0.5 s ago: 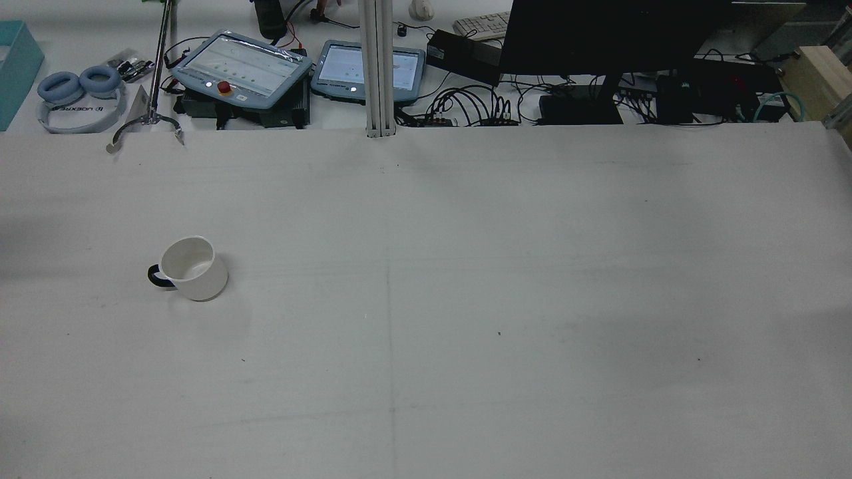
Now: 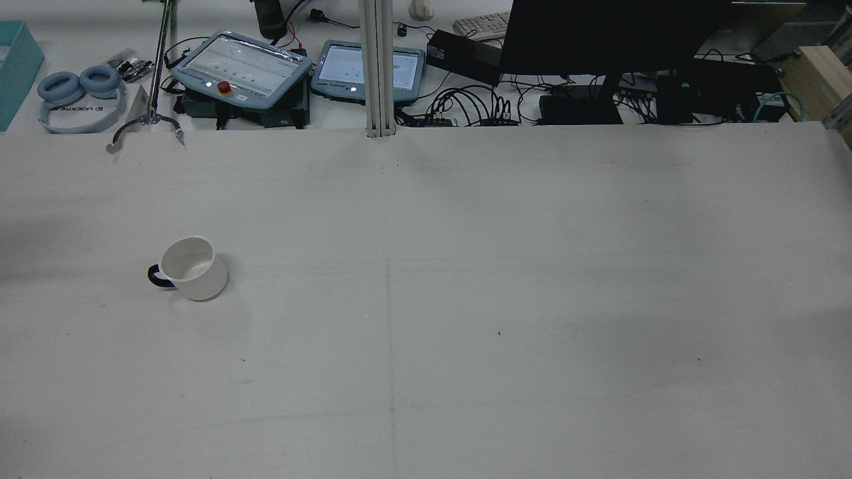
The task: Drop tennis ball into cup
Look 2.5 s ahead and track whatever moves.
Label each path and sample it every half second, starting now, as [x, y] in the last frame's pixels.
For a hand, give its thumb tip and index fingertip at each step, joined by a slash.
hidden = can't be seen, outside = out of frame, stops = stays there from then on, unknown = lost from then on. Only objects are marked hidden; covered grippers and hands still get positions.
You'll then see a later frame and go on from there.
yellow tennis ball: hidden [3, 156] [93, 195] [125, 216] [168, 240] [187, 261]
black and white robot hand: outside [7, 184]/[61, 120] [107, 225]/[153, 162] [144, 239]/[185, 176] [170, 236]/[208, 174] [139, 210]/[175, 145]

